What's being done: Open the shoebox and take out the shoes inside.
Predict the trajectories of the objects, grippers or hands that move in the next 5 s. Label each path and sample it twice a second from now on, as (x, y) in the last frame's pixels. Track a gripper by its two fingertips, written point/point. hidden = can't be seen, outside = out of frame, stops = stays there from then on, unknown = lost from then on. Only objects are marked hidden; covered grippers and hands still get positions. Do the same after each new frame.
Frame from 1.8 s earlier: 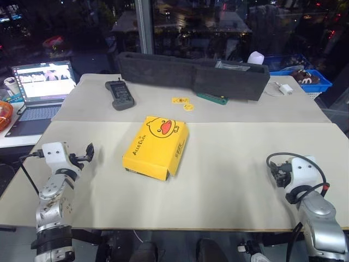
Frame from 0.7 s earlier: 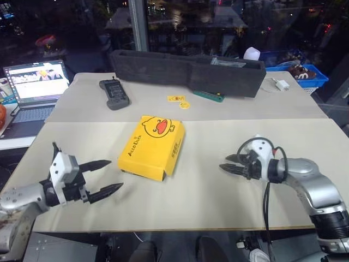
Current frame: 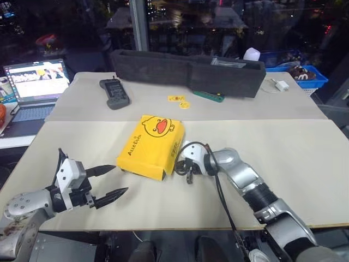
yellow-lidded shoebox: (151, 147) (144, 145) (131, 147) (126, 147) (124, 147) (124, 147) (124, 147) (124, 147) (121, 144) (115, 141) (124, 146)
green shoe with white sole: hidden hidden (149, 146) (145, 146) (143, 146) (143, 146) (143, 146) (143, 147) (138, 137) (132, 123) (141, 124)
green shoe with white sole: hidden hidden (131, 144) (127, 144) (125, 145) (125, 145) (125, 145) (125, 145) (120, 141) (114, 136) (129, 144)
left gripper: (116, 166)/(129, 187) (116, 164)/(129, 186) (118, 163)/(134, 183) (118, 164)/(132, 184) (118, 167)/(131, 187) (119, 168)/(131, 188) (119, 169)/(132, 189) (120, 169)/(134, 188) (124, 169)/(137, 189) (122, 170)/(135, 192) (103, 172)/(116, 194)
right gripper: (174, 168)/(177, 165) (168, 148)/(171, 145) (97, 104)/(90, 83) (124, 132)/(123, 118) (131, 143)/(138, 128) (126, 139)/(135, 121) (128, 142)/(138, 127) (134, 149)/(143, 138) (132, 139)/(139, 132) (128, 126)/(134, 119) (132, 130)/(137, 122)

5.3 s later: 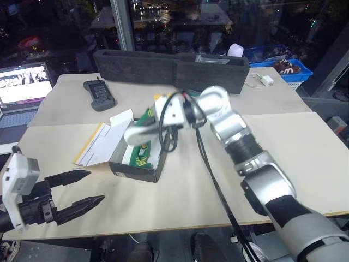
yellow-lidded shoebox: (129, 148) (129, 148) (128, 149) (126, 150) (126, 149) (129, 148) (129, 148) (129, 148) (129, 148) (129, 148) (133, 142)
green shoe with white sole: (146, 124) (181, 96) (256, 127) (251, 137) (250, 138) (256, 139) stops
green shoe with white sole: (139, 148) (139, 148) (138, 149) (137, 150) (136, 149) (139, 148) (139, 148) (138, 148) (137, 147) (138, 147) (127, 127)
left gripper: (91, 172)/(105, 196) (91, 160)/(107, 179) (96, 151)/(112, 169) (97, 152)/(114, 169) (95, 153)/(112, 169) (94, 156)/(111, 173) (93, 156)/(111, 173) (94, 155)/(112, 172) (94, 154)/(113, 171) stops
right gripper: (135, 132)/(140, 124) (169, 98)/(173, 91) (242, 129)/(246, 123) (225, 134)/(232, 128) (182, 124)/(190, 116) (143, 136)/(149, 134) (135, 140)/(141, 138) (132, 140)/(138, 138) (130, 139)/(135, 139) (131, 139)/(135, 139) (122, 115)/(126, 116)

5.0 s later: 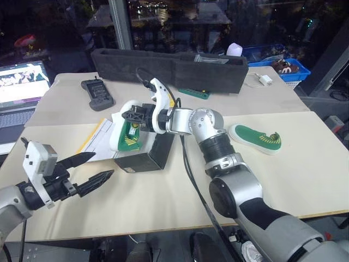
yellow-lidded shoebox: (133, 142) (139, 141) (154, 141) (170, 142) (172, 144) (177, 146) (177, 146) (177, 146) (177, 146) (177, 146) (180, 147)
green shoe with white sole: (127, 127) (131, 123) (156, 133) (168, 132) (152, 109) (187, 83) (248, 103) (263, 138) (257, 152) (256, 157) (258, 159)
left gripper: (96, 153)/(115, 170) (96, 154)/(115, 171) (96, 154)/(114, 171) (101, 148)/(119, 166) (104, 148)/(122, 166) (106, 150)/(123, 169) (111, 151)/(126, 169) (122, 153)/(135, 174) (141, 159)/(151, 186) (142, 153)/(153, 180) (112, 146)/(130, 160)
right gripper: (122, 115)/(126, 116) (129, 110)/(133, 112) (157, 121)/(161, 123) (169, 119)/(173, 121) (156, 92)/(160, 97) (192, 67)/(195, 73) (243, 97)/(247, 98) (252, 138)/(256, 133) (247, 149)/(252, 144) (246, 152)/(250, 142) (249, 147)/(255, 132)

